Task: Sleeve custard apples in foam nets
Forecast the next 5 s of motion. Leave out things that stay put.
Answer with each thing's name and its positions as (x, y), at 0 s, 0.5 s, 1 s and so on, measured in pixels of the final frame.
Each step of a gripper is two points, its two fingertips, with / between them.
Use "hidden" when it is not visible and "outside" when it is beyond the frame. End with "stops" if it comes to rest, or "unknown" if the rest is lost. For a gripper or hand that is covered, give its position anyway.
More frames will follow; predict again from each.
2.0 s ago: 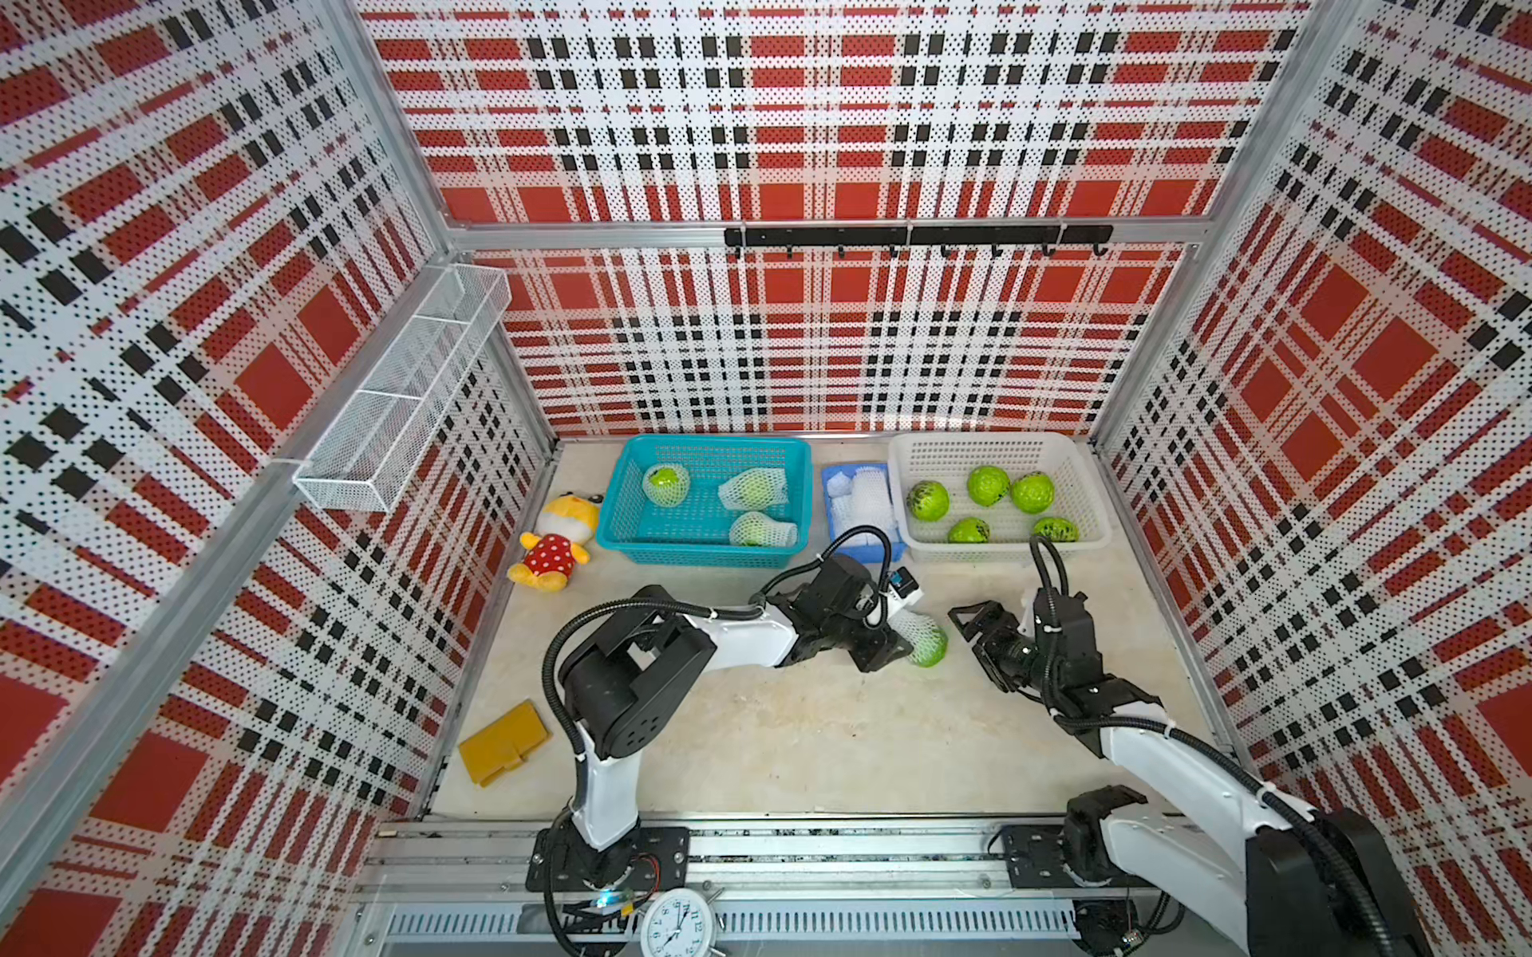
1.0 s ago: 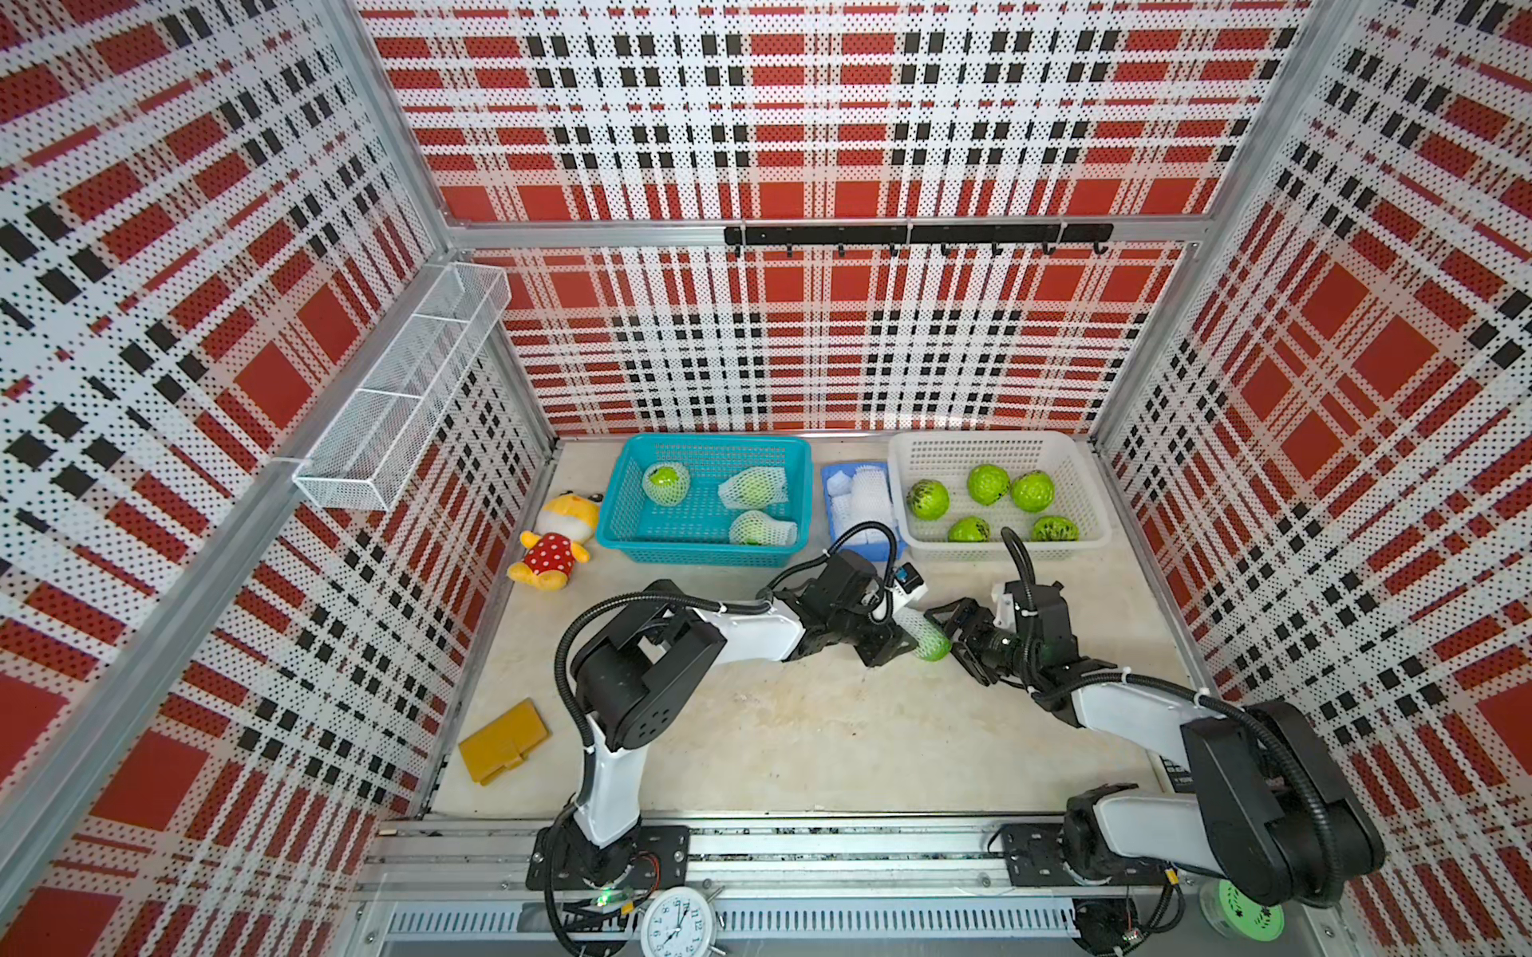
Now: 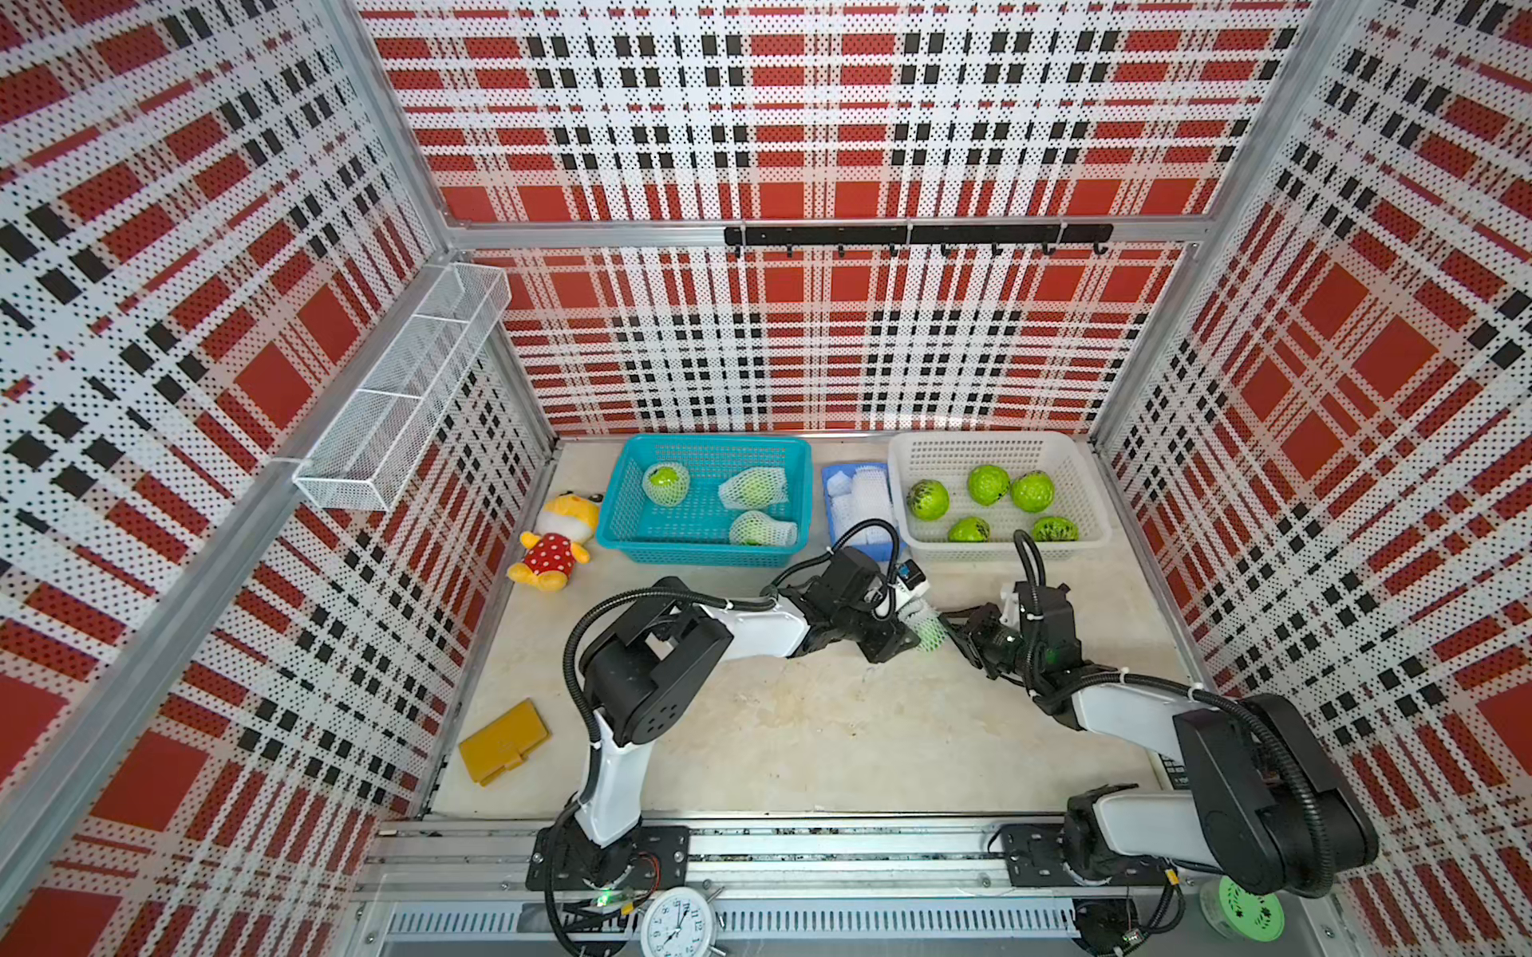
robot's left gripper: (906, 624)/(920, 645) (905, 621)/(921, 643) (911, 611)/(929, 636) (918, 598)/(948, 642) (896, 613)/(928, 657) (879, 596)/(913, 644) (821, 526)/(869, 570) (825, 498)/(876, 539) (852, 558)/(895, 607) stops
robot's right gripper: (939, 618)/(945, 628) (939, 611)/(944, 620) (942, 604)/(949, 614) (940, 620)/(948, 631) (943, 616)/(959, 636) (941, 589)/(965, 607) (946, 584)/(983, 599) (968, 580)/(1010, 600) (952, 597)/(1000, 600) (936, 626)/(985, 612) (934, 632)/(975, 616)

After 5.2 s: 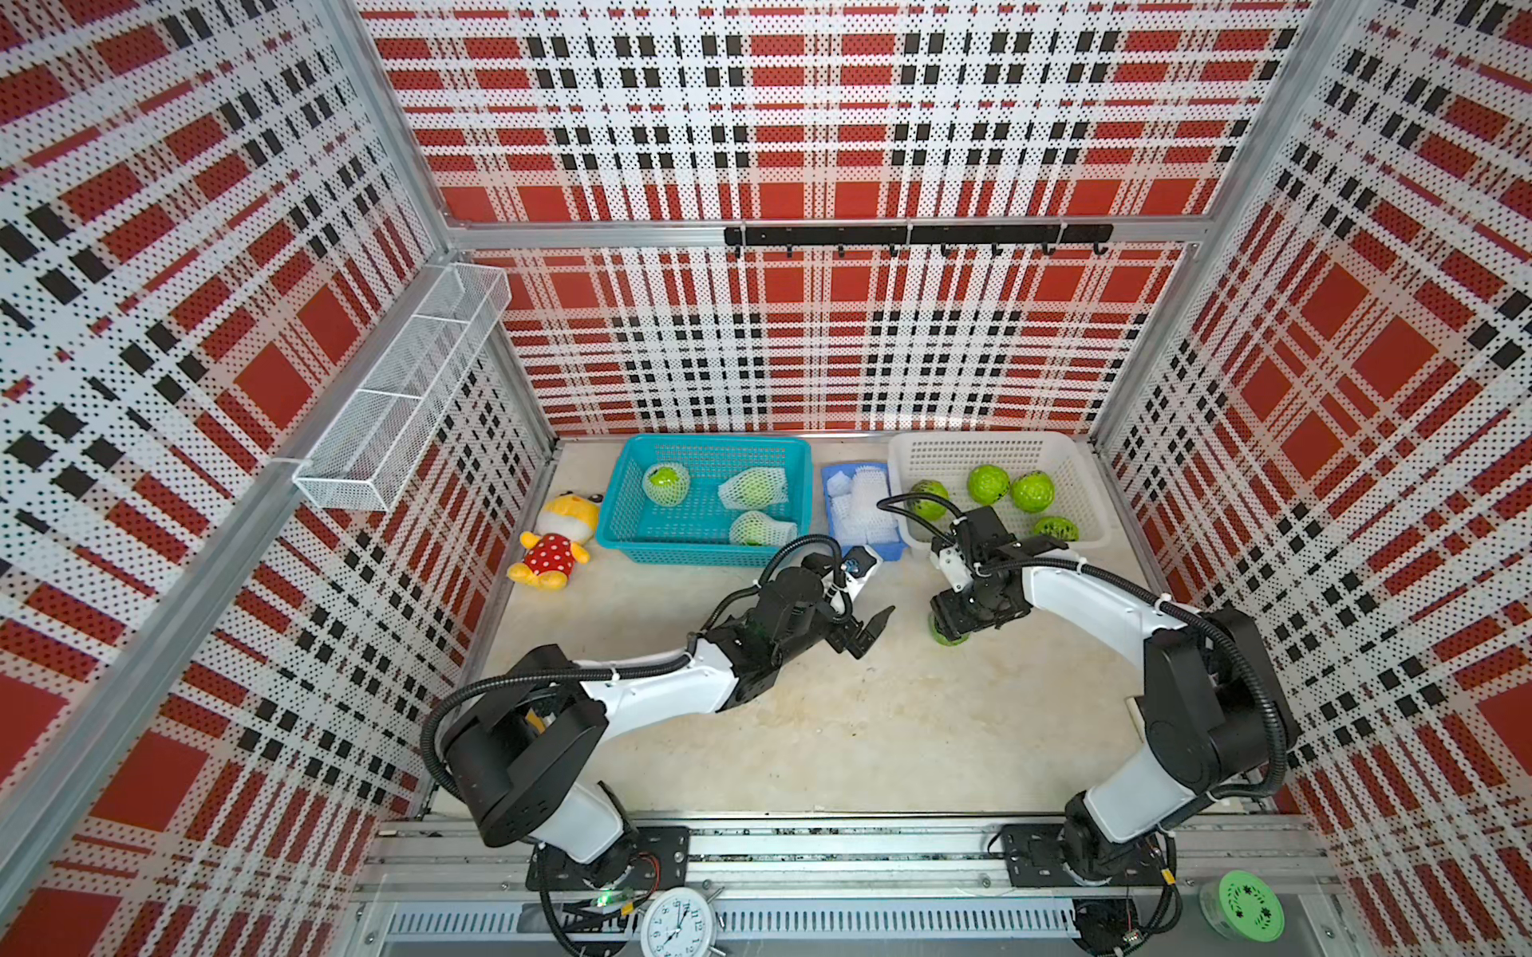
green custard apple: (950, 624) (946, 622) (948, 622) (950, 622) (950, 622) (950, 622) (950, 622) (945, 632) (935, 650) (924, 679) (922, 686)
white foam net: (950, 615) (950, 612) (953, 612) (954, 611) (955, 611) (956, 612) (957, 610) (951, 619) (939, 636) (926, 663) (924, 666)
robot's left gripper: (847, 562)/(892, 609) (847, 562)/(891, 609) (845, 561)/(890, 608) (839, 557)/(886, 602) (847, 561)/(894, 607) (846, 562)/(893, 608) (847, 563)/(893, 609) (848, 564)/(894, 611) (844, 567)/(891, 613) (817, 582)/(868, 624) (810, 592)/(865, 629)
robot's right gripper: (938, 628)/(971, 616) (943, 626)/(971, 616) (939, 618)/(986, 605) (992, 565)/(1039, 589) (965, 586)/(1001, 618) (967, 587)/(994, 614) (970, 582)/(988, 598) (974, 589)/(978, 592) (951, 591)/(957, 594) (934, 623)/(943, 624) (928, 624)/(941, 625)

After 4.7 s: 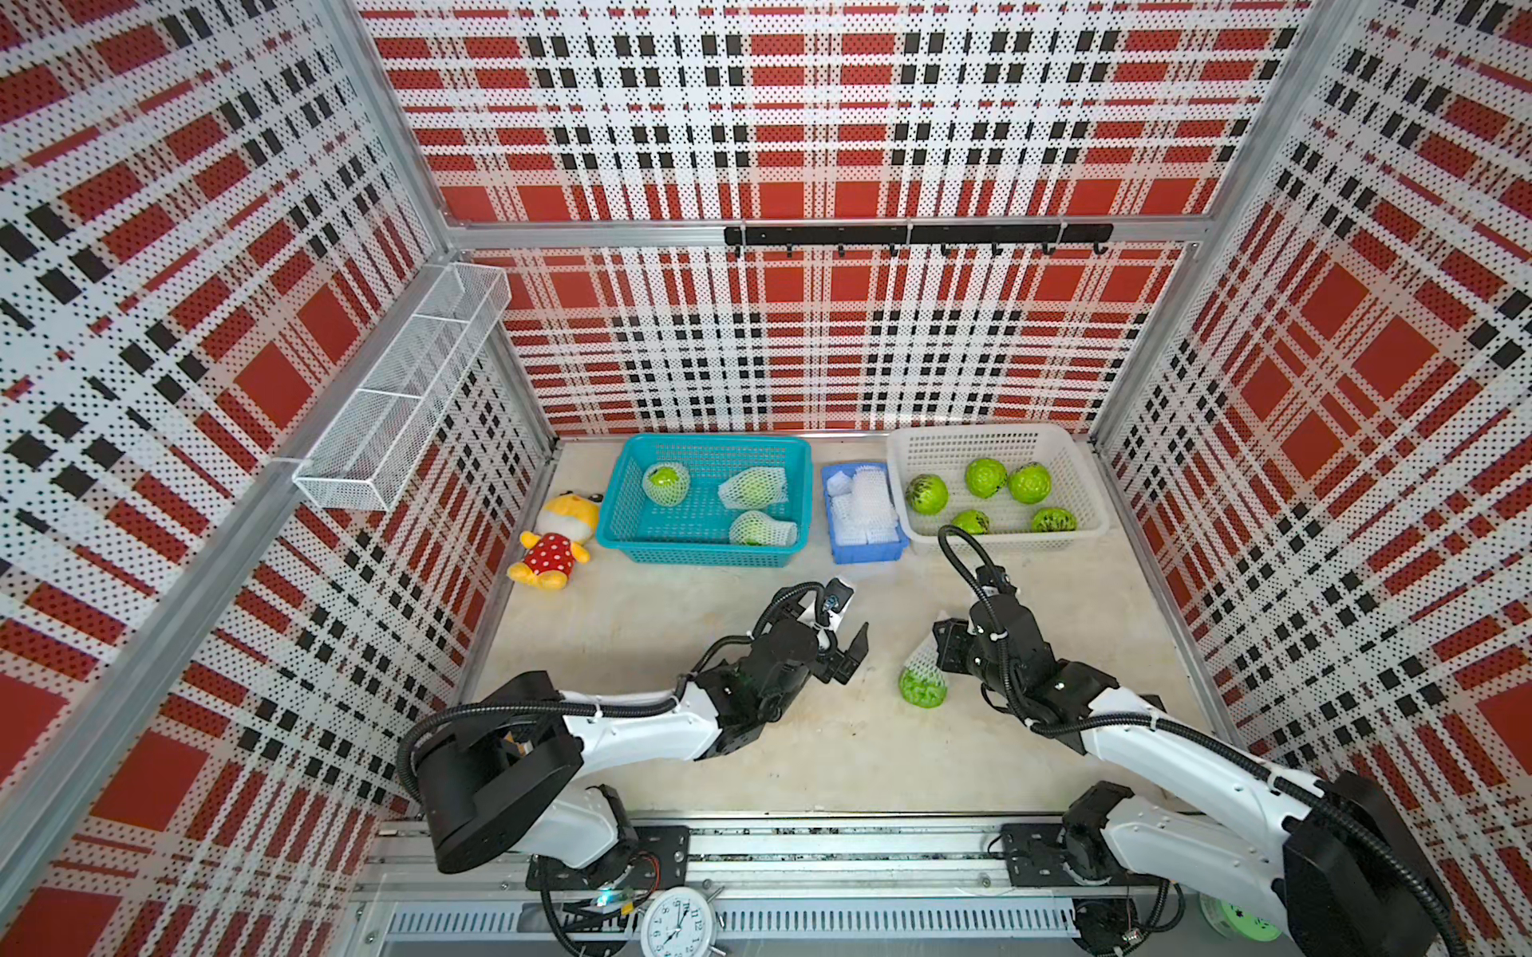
robot's left gripper: (812, 587)/(865, 626) (808, 595)/(863, 633) (813, 599)/(869, 637) (831, 617)/(878, 658) (864, 639)/(901, 693) (892, 651)/(919, 708) (902, 668)/(928, 726) (897, 669)/(925, 727) (899, 673)/(918, 712) (898, 674)/(915, 710) (895, 667)/(910, 697)
robot's right gripper: (935, 625)/(947, 627) (922, 630)/(934, 630) (927, 647)/(940, 646) (928, 655)/(941, 654) (929, 661)/(941, 660) (926, 665)/(938, 662) (927, 675)/(938, 672) stops

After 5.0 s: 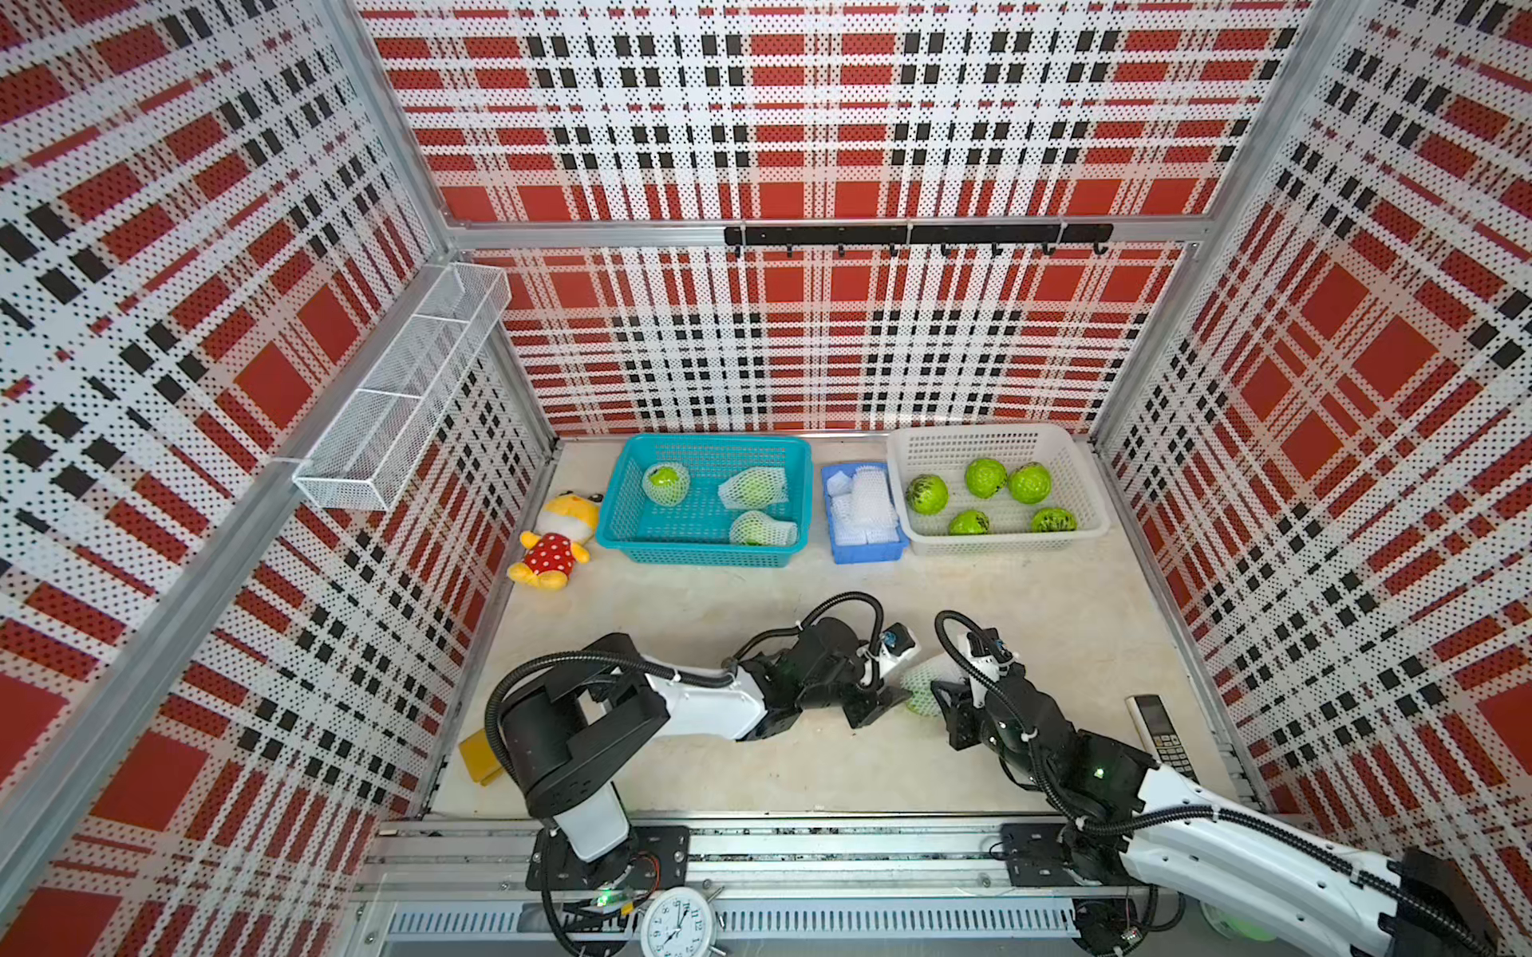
green custard apple: (924, 694) (931, 688) (936, 683) (938, 681) (942, 679) (946, 677) stops
white foam net: (924, 687) (930, 678) (934, 671) (935, 669) (937, 667) stops
robot's left gripper: (895, 667)/(910, 697) (914, 674)/(922, 692) (908, 665)/(922, 695) (909, 658)/(922, 685) (920, 660)/(930, 682) (921, 666)/(925, 674) stops
robot's right gripper: (932, 684)/(944, 681) (930, 683)/(942, 680) (929, 683)/(941, 680) (931, 681)/(944, 678) (933, 682)/(946, 678) (932, 678)/(964, 672) (976, 631)/(1008, 639) (955, 668)/(982, 687) (956, 663)/(971, 676) (965, 668)/(969, 671) (976, 671)/(977, 672)

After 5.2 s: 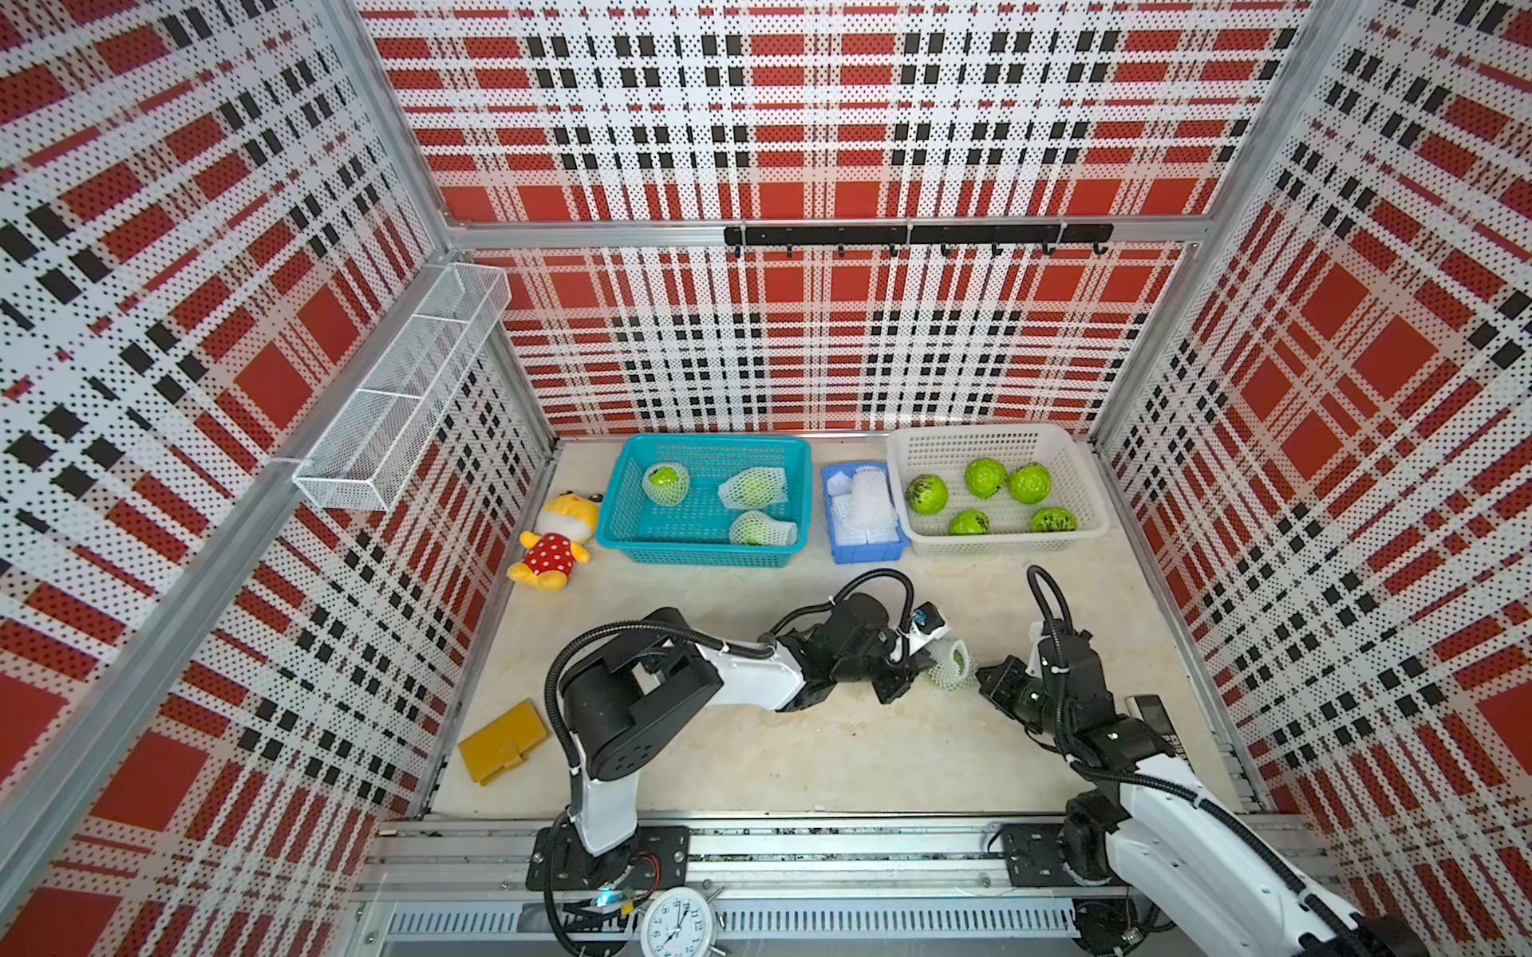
robot's right gripper: (980, 671)/(981, 672) (981, 671)/(982, 672) (980, 661)/(980, 662) (978, 660)/(979, 660) (976, 657)/(977, 658) (978, 656)/(979, 656) (982, 658)/(983, 659) (971, 645)/(972, 645) (999, 598)/(1020, 616) (938, 601)/(963, 625) (934, 605)/(958, 629)

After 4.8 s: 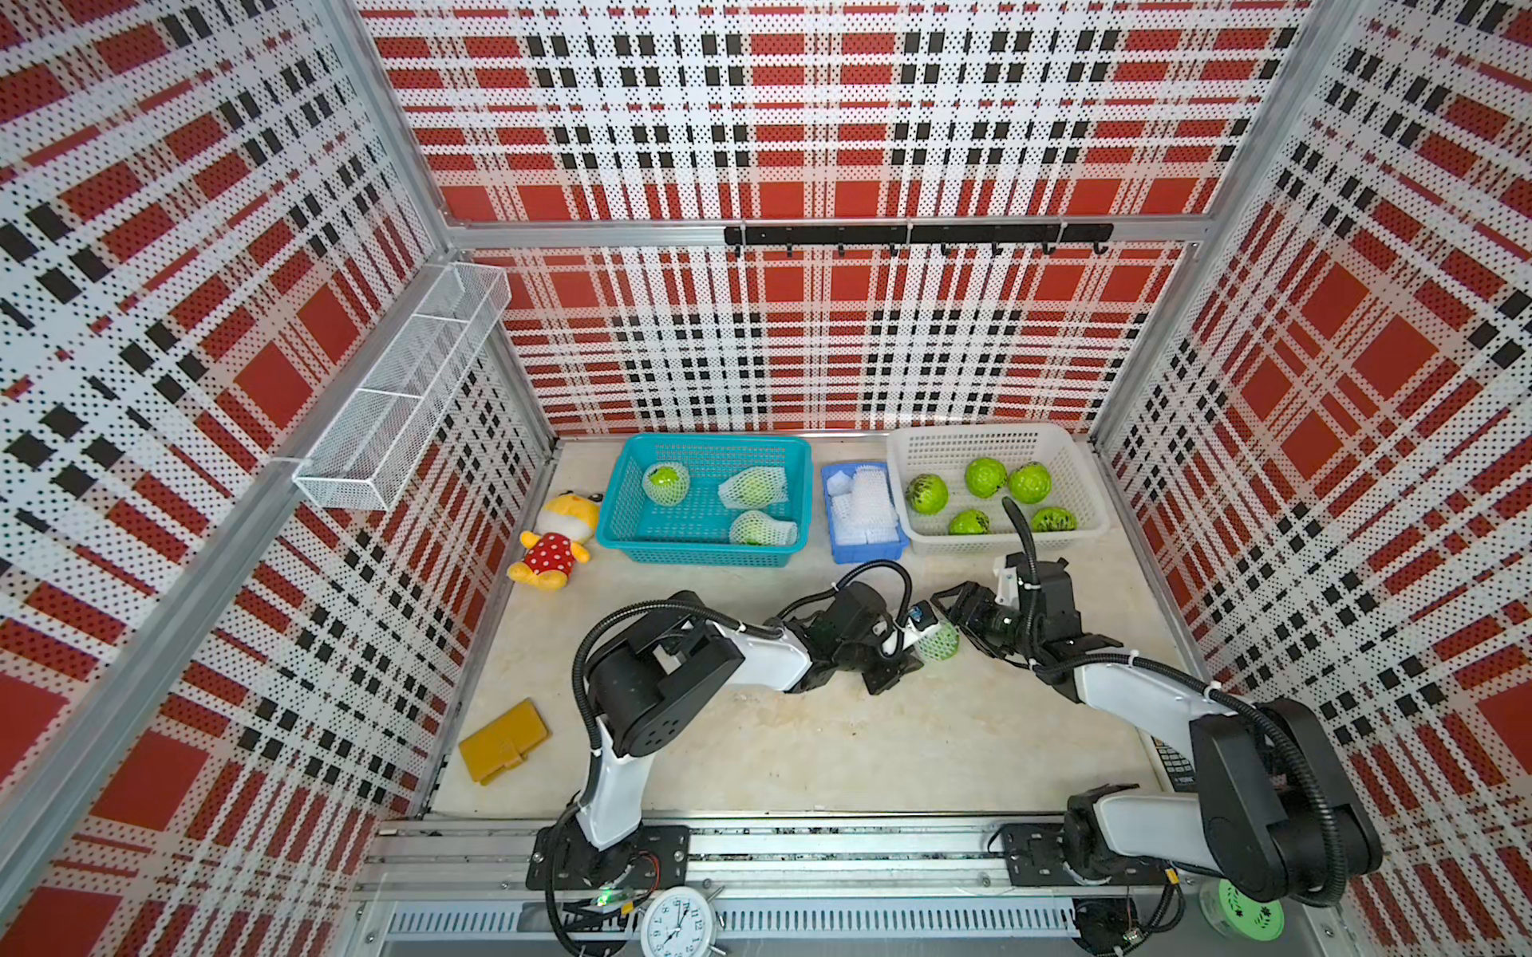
robot's left gripper: (915, 652)/(922, 668) (917, 654)/(924, 671) (918, 653)/(926, 670) (913, 645)/(929, 680) (896, 638)/(919, 683) (908, 619)/(932, 661) (913, 615)/(937, 656) (918, 616)/(941, 657) (923, 620)/(942, 652) (927, 626)/(935, 641) (921, 636)/(926, 644)
robot's right gripper: (933, 599)/(954, 620) (935, 607)/(963, 633) (936, 619)/(953, 636) (938, 616)/(953, 632) (938, 613)/(953, 627) (939, 608)/(952, 621) (941, 597)/(957, 612) (948, 604)/(955, 610) (956, 617)/(960, 620) stops

